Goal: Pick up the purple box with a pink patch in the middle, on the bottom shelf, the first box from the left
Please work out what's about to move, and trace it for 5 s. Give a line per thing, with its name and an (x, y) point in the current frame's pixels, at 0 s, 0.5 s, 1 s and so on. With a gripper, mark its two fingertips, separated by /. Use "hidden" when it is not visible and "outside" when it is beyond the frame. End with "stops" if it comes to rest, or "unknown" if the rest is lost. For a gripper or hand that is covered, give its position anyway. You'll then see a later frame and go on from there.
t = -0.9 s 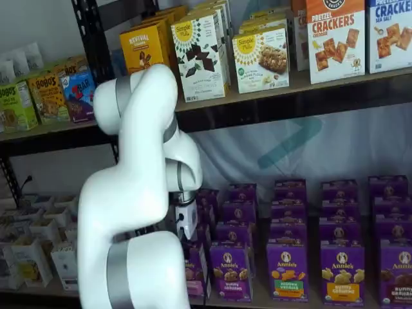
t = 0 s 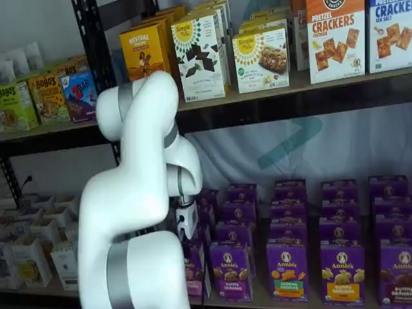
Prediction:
gripper: (187, 255)/(194, 237) (191, 258)/(197, 240) (191, 263)/(197, 245) (190, 268)/(196, 250) (191, 267)/(196, 254) (191, 267)/(196, 254) (192, 266)/(196, 255) (192, 266)/(195, 257) (193, 265)/(195, 259) stops

